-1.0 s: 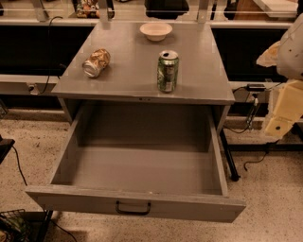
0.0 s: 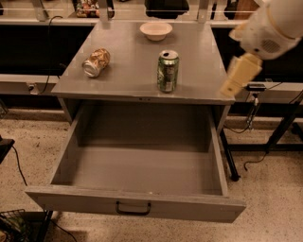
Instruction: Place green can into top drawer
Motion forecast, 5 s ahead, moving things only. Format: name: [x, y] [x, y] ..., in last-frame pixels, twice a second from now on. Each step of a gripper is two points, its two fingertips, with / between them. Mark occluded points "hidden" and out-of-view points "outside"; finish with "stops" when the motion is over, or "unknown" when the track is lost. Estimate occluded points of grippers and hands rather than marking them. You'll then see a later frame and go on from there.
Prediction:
green can: [168, 71] [168, 71] [168, 71] [167, 70] [168, 65] [170, 58] [174, 49] [168, 62] [156, 78] [141, 109] [137, 123]
robot gripper: [224, 94]/[230, 35] [190, 77]/[203, 25] [169, 72]/[187, 30] [162, 73]/[176, 42] [161, 68]/[167, 49] [163, 62]/[167, 47] [167, 55]/[172, 37] [162, 69]/[166, 50] [150, 85]/[153, 67] [135, 117]/[137, 97] [132, 131]/[133, 109]

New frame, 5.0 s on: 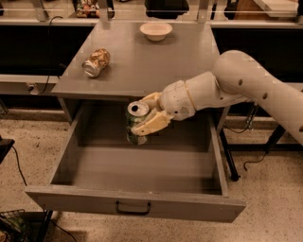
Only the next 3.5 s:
green can: [137, 123] [144, 148] [148, 166] [148, 169] stops
robot gripper: [132, 131]/[133, 109] [140, 155]/[140, 136] [143, 173]/[144, 155] [144, 176]/[145, 158] [143, 176]/[143, 158] [144, 170]/[142, 145] [145, 164]/[141, 133] [145, 160]/[140, 125]

